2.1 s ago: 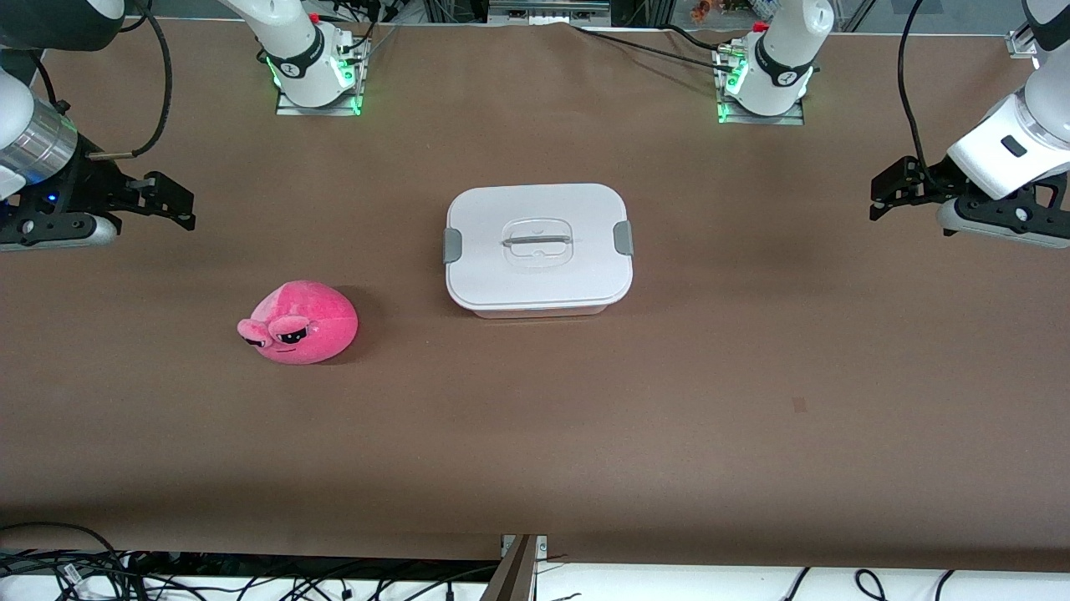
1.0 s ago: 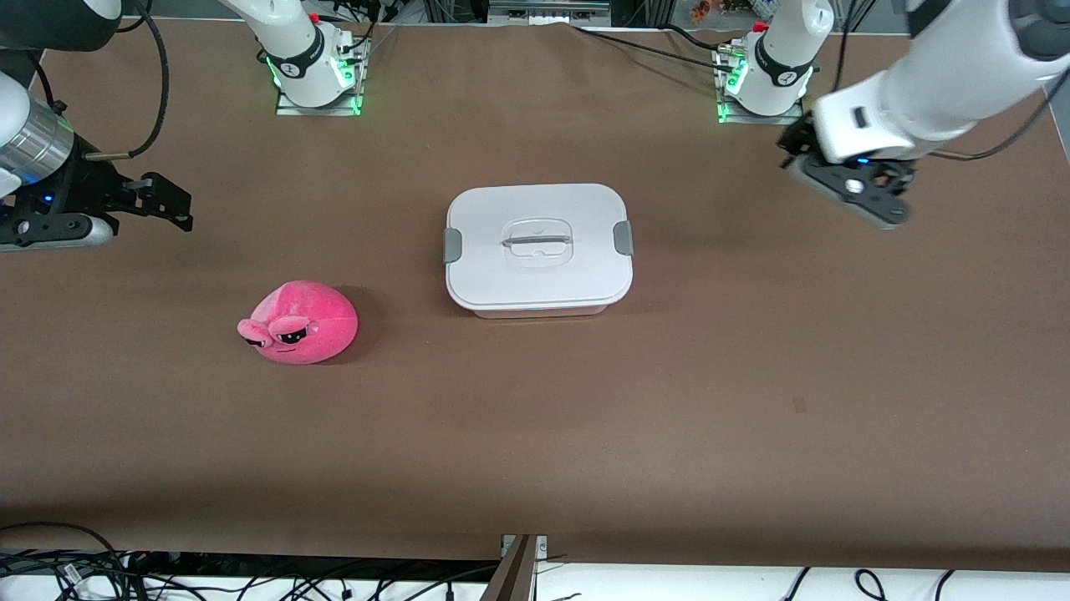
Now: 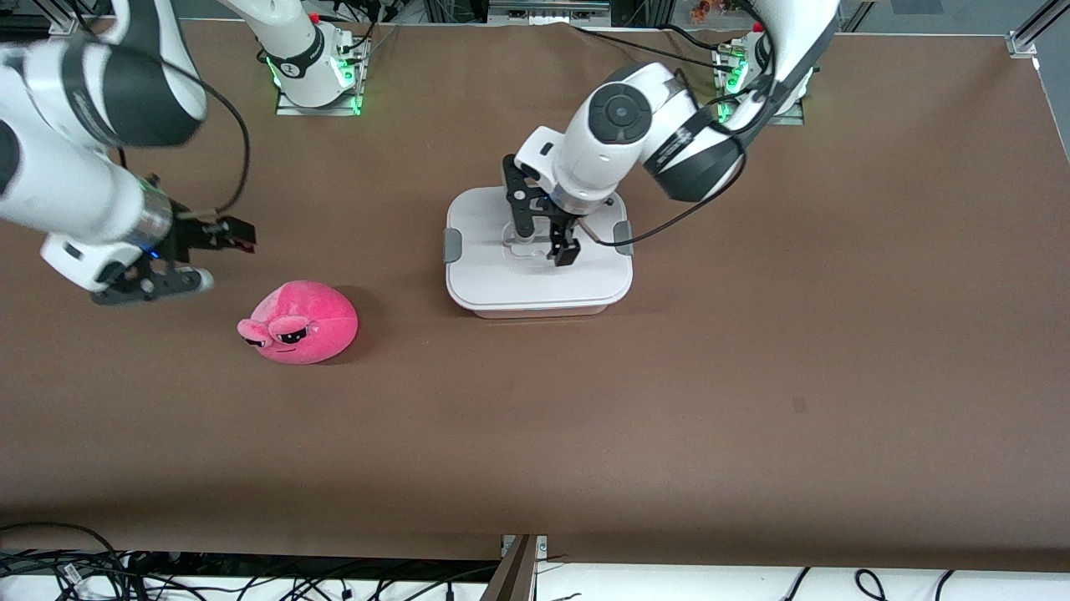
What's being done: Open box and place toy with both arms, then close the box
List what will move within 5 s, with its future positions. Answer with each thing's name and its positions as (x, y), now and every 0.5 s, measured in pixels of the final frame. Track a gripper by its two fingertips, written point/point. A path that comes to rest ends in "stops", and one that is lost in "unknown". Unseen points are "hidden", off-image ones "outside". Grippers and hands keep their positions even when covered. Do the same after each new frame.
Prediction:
white lid with grey latches: (538, 245) (538, 245) (534, 231) (542, 212) (666, 207) (777, 223) (860, 240) (875, 244) (873, 244) (863, 244) (848, 244)
pink plush toy: (301, 322) (301, 322) (304, 323) (306, 326) (324, 325) (386, 296) (471, 255) (496, 258) (502, 266) (521, 267) (542, 266)
robot's left gripper: (544, 207)/(554, 255) (537, 235)/(541, 257) (540, 238)/(541, 242) (535, 204)/(536, 207) (651, 184)/(652, 189) (847, 234)/(847, 239) (883, 241)/(884, 246) (882, 241)/(883, 246) (881, 241)/(881, 246) (875, 241)/(875, 246) (850, 241)/(850, 246)
robot's right gripper: (189, 257)/(248, 248) (246, 310)/(296, 302) (266, 316)/(311, 308) (281, 317)/(293, 314) (300, 317)/(303, 314) (362, 288)/(364, 284) (469, 229)/(470, 225) (494, 236)/(494, 232) (497, 265)/(498, 260) (532, 285)/(544, 253) (537, 281)/(557, 242)

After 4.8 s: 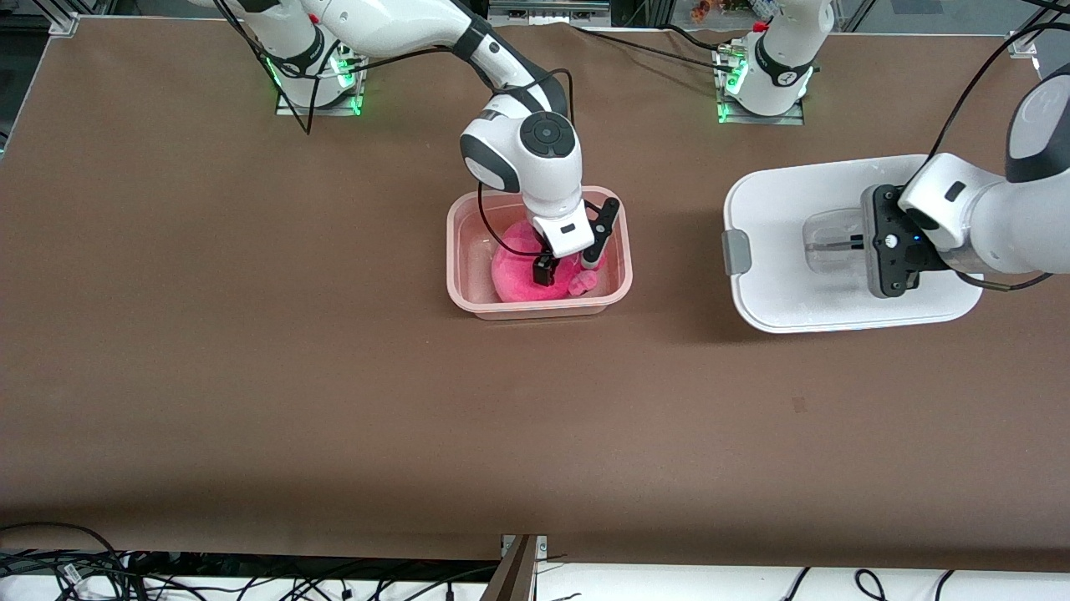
white lid with grey latches: (853, 244) (839, 244) (735, 247) (630, 251) (545, 252) stops
robot's left gripper: (859, 241)/(860, 246) (846, 242)/(846, 247) (731, 260)/(731, 264) (573, 230)/(574, 234) (547, 242)/(548, 246) (544, 240)/(545, 244) (545, 243)/(545, 247) (542, 240)/(542, 243) (542, 241)/(542, 245) (543, 239)/(544, 250) (562, 193)/(572, 237)
robot's right gripper: (548, 283)/(565, 245) (502, 266)/(530, 225) (304, 263)/(362, 227) (114, 192)/(184, 170) (124, 214)/(187, 199) (120, 209)/(184, 200) (122, 209)/(187, 202) (117, 211)/(182, 205) stops

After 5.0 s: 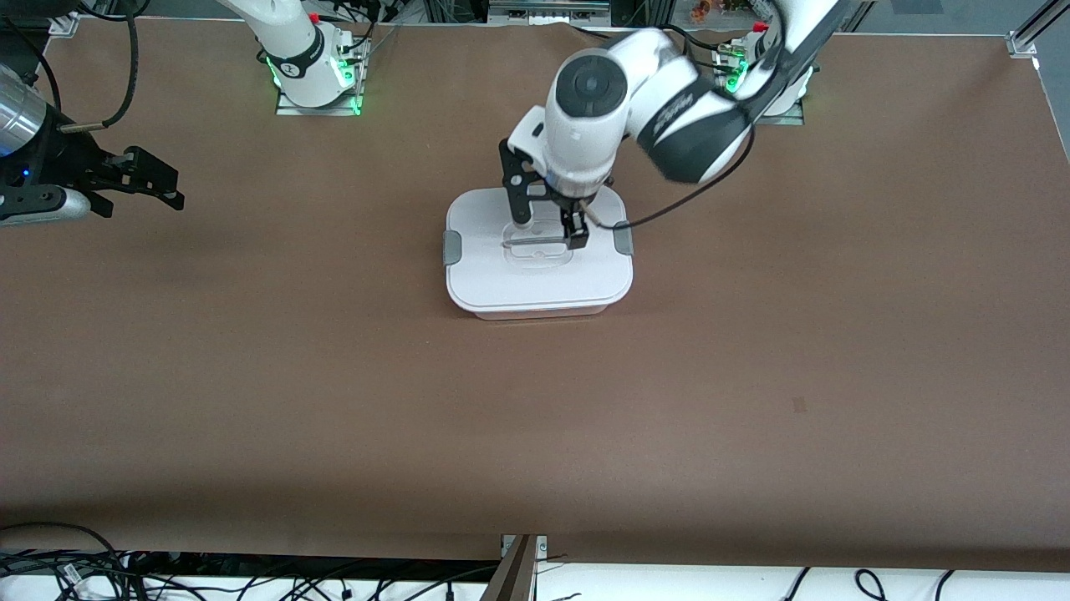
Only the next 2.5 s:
robot's left gripper: (562, 193)/(572, 237) (688, 190)/(728, 240) (813, 222)/(878, 261) (883, 201)/(954, 215) (873, 210)/(941, 222) (877, 210)/(945, 222)

